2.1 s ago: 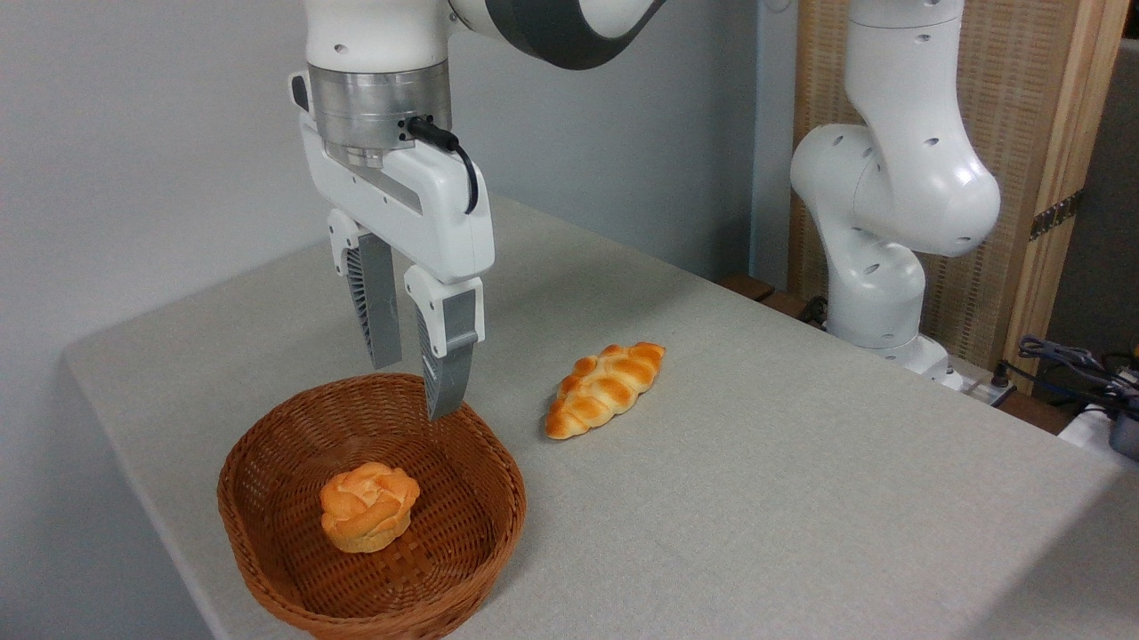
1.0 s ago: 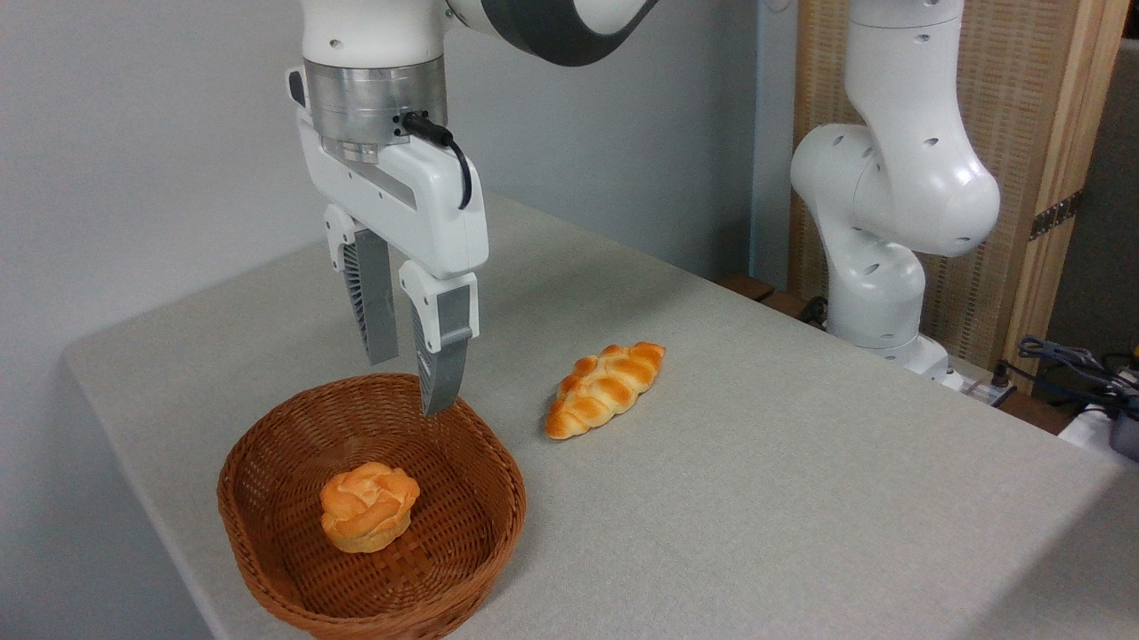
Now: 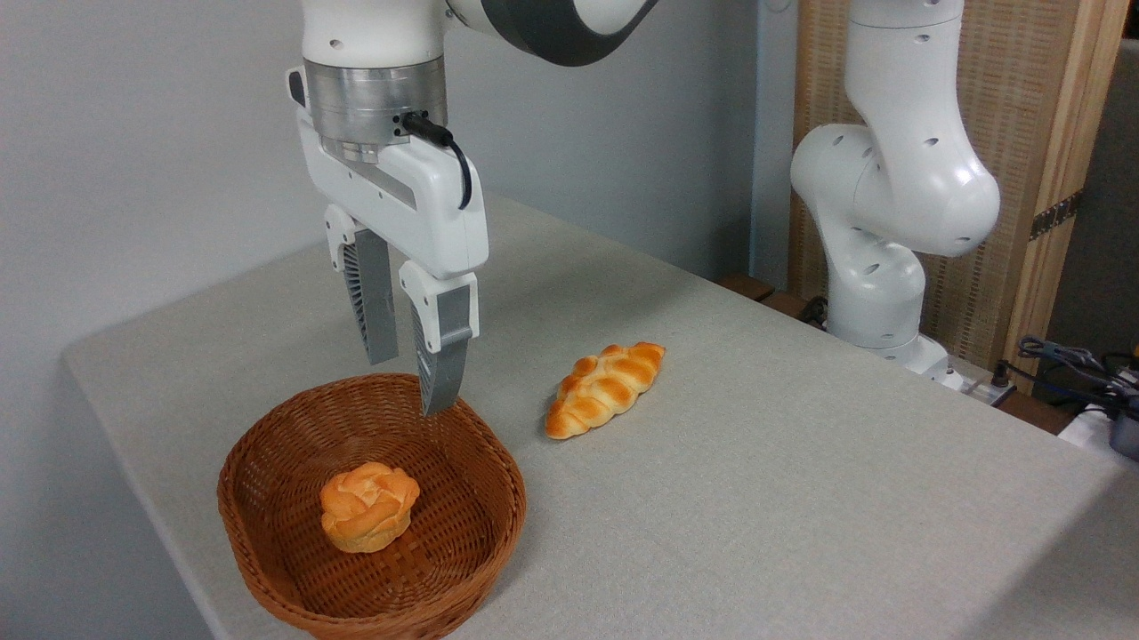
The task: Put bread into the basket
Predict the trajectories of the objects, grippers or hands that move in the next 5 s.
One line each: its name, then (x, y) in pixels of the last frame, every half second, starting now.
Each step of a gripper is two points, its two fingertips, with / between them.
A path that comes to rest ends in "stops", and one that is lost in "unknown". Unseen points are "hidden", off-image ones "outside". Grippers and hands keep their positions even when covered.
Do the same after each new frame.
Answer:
white gripper with grey fingers: (381, 359)/(438, 412) (381, 359)/(438, 412) (381, 359)/(438, 412) (385, 359)/(442, 411) (396, 358)/(452, 408) (403, 357)/(458, 409) (448, 360)/(501, 408) (503, 363)/(554, 408) (549, 367)/(597, 408) (563, 371)/(602, 410) (577, 375)/(606, 413)

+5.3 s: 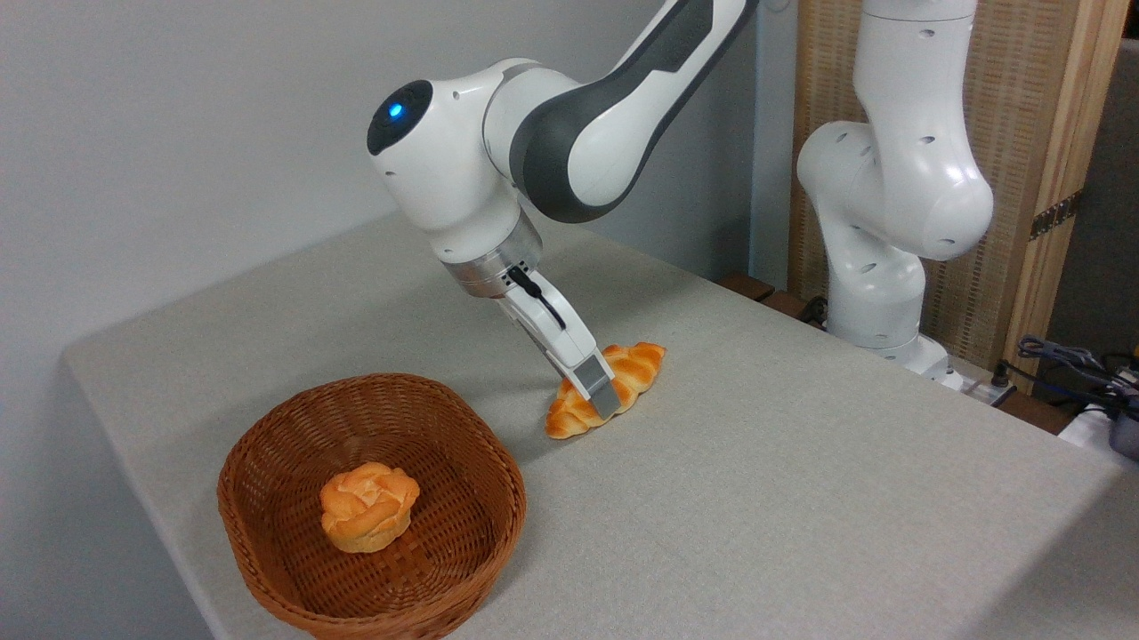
long braided bread loaf: (605, 389) (604, 388) (603, 387) (600, 387) (598, 386) (566, 380) (518, 363) (475, 366) (436, 368) (386, 372) (383, 382)
white gripper with grey fingers: (586, 377)/(609, 414) (587, 378)/(608, 412) (587, 378)/(606, 410) (583, 375)/(603, 407) (580, 372)/(600, 404) (548, 365)/(569, 395) (495, 352)/(521, 379) (455, 354)/(484, 382) (416, 354)/(448, 386) (367, 356)/(404, 389) (354, 348)/(400, 402)

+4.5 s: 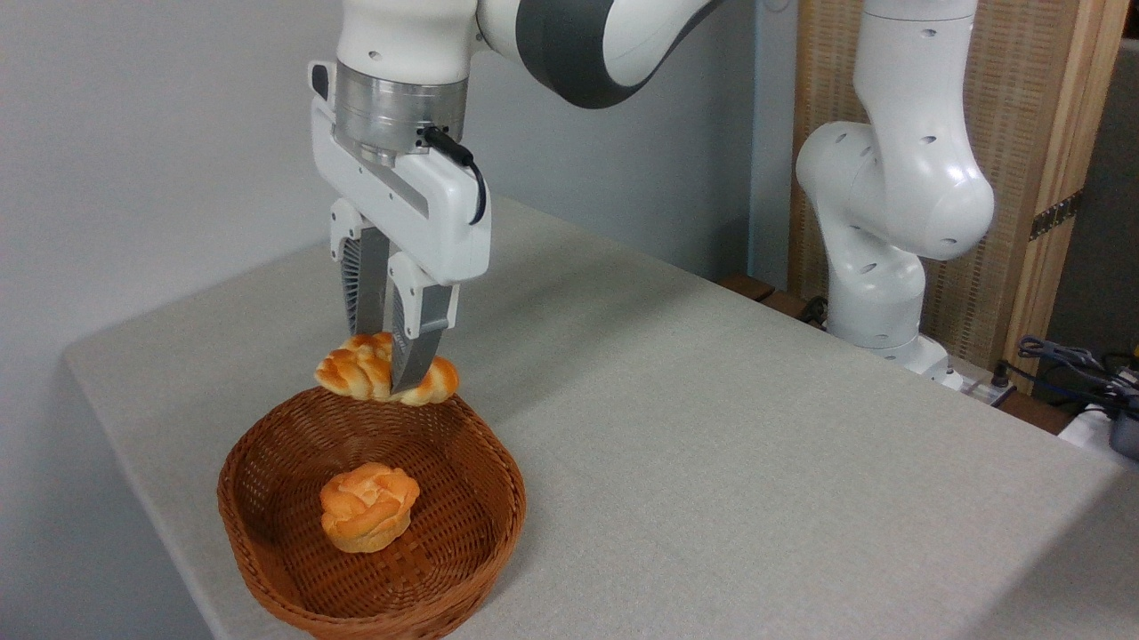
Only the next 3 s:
long braided bread loaf: (386, 372) (383, 382) (416, 513) (429, 565) stops
white gripper with grey fingers: (367, 356)/(404, 389) (354, 348)/(400, 402) (362, 351)/(412, 408) (377, 357)/(429, 411) (398, 366)/(451, 411) stops

